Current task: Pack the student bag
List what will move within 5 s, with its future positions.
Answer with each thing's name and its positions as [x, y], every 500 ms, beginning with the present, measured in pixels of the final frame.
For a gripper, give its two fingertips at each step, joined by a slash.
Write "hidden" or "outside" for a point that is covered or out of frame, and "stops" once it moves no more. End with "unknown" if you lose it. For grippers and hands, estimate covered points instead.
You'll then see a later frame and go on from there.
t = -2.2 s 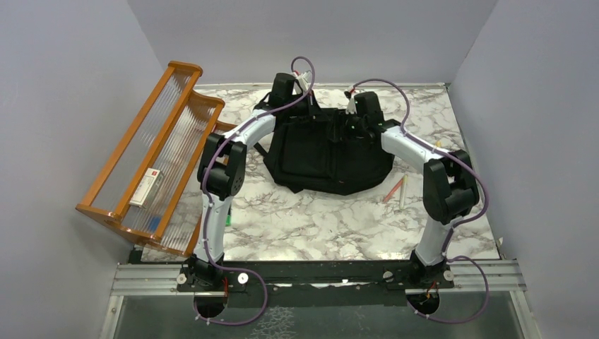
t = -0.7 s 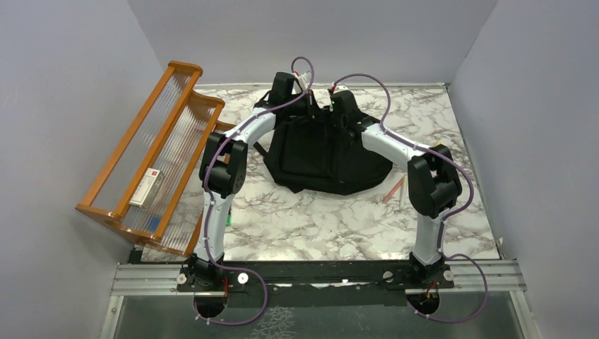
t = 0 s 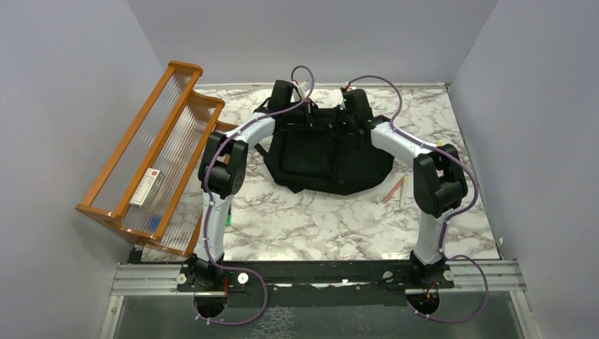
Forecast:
robot's left gripper: [323, 128]/[323, 128] [326, 134]/[326, 134] [329, 141]/[329, 141] [330, 138]/[330, 138] [330, 154]/[330, 154] [326, 166]/[326, 166] [329, 172]/[329, 172] [304, 160]/[317, 163] [265, 145]/[283, 145] [244, 153]/[263, 150] [236, 159]/[255, 158]
robot's right gripper: [334, 130]/[334, 130] [335, 132]/[335, 132] [338, 133]/[338, 133] [342, 131]/[342, 131] [340, 127]/[340, 127] [341, 123]/[341, 123] [339, 122]/[339, 122] [354, 116]/[359, 118] [350, 135]/[358, 137] [319, 150]/[328, 150] [324, 152]/[333, 151]

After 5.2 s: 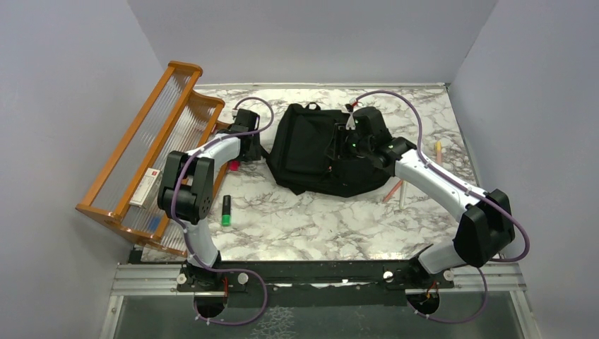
black highlighter with pink cap: [237, 158] [243, 156] [246, 156] hidden [300, 137] [310, 137] [342, 129] [376, 134] [376, 135] [377, 137] [370, 139]
robot's left gripper: [232, 159]/[251, 159] [239, 161]/[252, 161] [245, 163]/[251, 163] [260, 129]/[266, 130] [305, 137]/[310, 139] [310, 138]/[315, 140] [314, 135]/[327, 141] [320, 150]/[334, 154] [316, 156]/[330, 161] [320, 146]/[334, 152] [322, 149]/[324, 151]
robot's right gripper: [326, 152]/[335, 151] [327, 152]/[334, 151] [328, 152]/[333, 151] [316, 133]/[326, 136] [311, 117]/[321, 122] [313, 122]/[315, 123] [344, 111]/[346, 111] [378, 126]/[380, 127] stops

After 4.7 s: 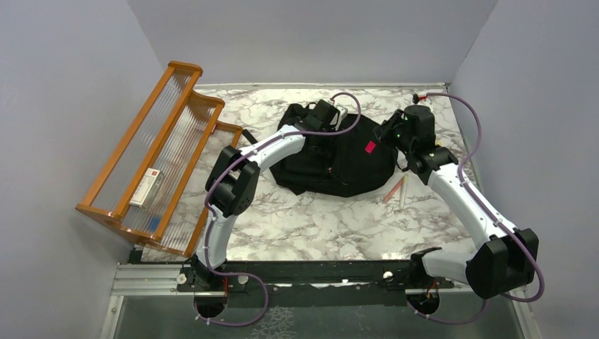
black highlighter with pink cap: [377, 139] [365, 140] [351, 140] [342, 138] hidden hidden hidden hidden hidden hidden hidden
robot's left gripper: [321, 149]/[331, 153] [324, 146]/[324, 146] [323, 134]/[323, 134] [323, 135]/[323, 135] [323, 137]/[323, 137] [323, 137]/[323, 137] [323, 138]/[323, 138] [318, 138]/[326, 141] [280, 141]/[298, 145] [231, 175]/[254, 168] [220, 198]/[241, 187]
robot's right gripper: [378, 129]/[380, 130] [368, 130]/[370, 131] [349, 134]/[350, 135] [339, 129]/[341, 130] [326, 137]/[328, 138] [323, 140]/[329, 143] [332, 129]/[340, 132] [345, 131]/[354, 134] [346, 134]/[355, 137] [345, 139]/[353, 141] [342, 142]/[351, 145]

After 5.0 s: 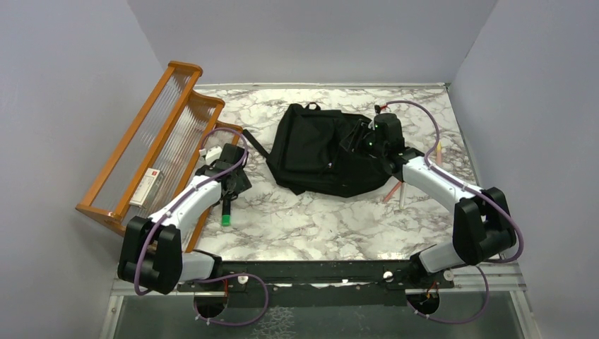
black highlighter with green cap: [226, 211] [229, 208] [237, 200] [262, 177] [302, 152] [311, 151] [318, 150] [335, 142] [361, 136] [370, 140] [369, 143]
robot's left gripper: [220, 199]/[241, 188] [220, 211]/[237, 201] [235, 202]/[239, 200] [257, 166]/[262, 164] [302, 147]/[306, 148] [316, 148]/[319, 149] [320, 148]/[323, 149] [323, 138]/[333, 141] [321, 132]/[334, 136] [320, 140]/[333, 146] [321, 140]/[329, 145]
robot's right gripper: [342, 142]/[350, 145] [341, 142]/[349, 145] [340, 143]/[348, 146] [336, 142]/[345, 145] [320, 131]/[327, 134] [318, 133]/[324, 137] [318, 138]/[319, 139] [332, 129]/[333, 130] [371, 123]/[373, 124] [377, 127]/[379, 128] [377, 130]/[379, 131]

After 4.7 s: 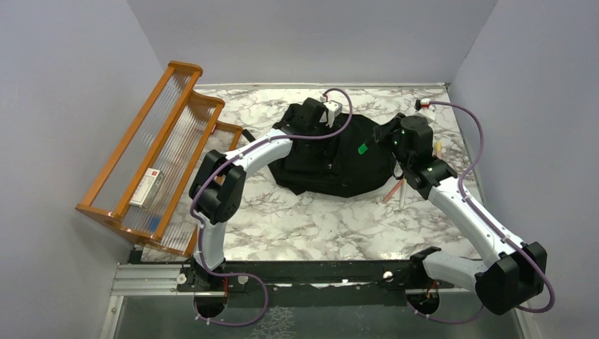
black highlighter with green cap: [372, 141] [366, 144] [353, 140] [345, 136] hidden hidden hidden hidden hidden hidden hidden
robot's left gripper: [321, 144]/[334, 150] [321, 141]/[323, 143] [323, 140]/[323, 140] [325, 138]/[325, 138] [326, 135]/[326, 135] [326, 135]/[326, 135] [325, 133]/[325, 133] [325, 133]/[325, 133] [327, 135]/[327, 135] stops
robot's right gripper: [378, 128]/[380, 129] [372, 132]/[374, 133] [359, 130]/[361, 131] [350, 122]/[352, 124] [341, 125]/[343, 126] [330, 133]/[332, 134] [322, 132]/[327, 135] [330, 126]/[339, 130] [372, 129]/[383, 135] [410, 153]/[419, 162] [403, 183]/[410, 190]

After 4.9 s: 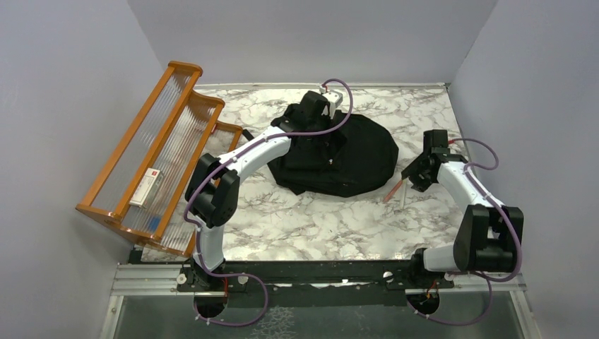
white and pale yellow pen: [403, 191] [404, 191] [405, 190] [401, 148] [355, 134] [339, 142] [336, 145] [334, 146] [330, 148] stops
robot's right gripper: [405, 178]/[413, 186] [399, 192]/[405, 197] [409, 187]/[410, 189] [399, 149]/[400, 150] [355, 137]/[356, 138] [339, 145]/[340, 145] [336, 148]/[337, 149] [332, 147]/[333, 148] [327, 142]/[328, 142] [324, 143]/[327, 144] [330, 142]/[333, 143]

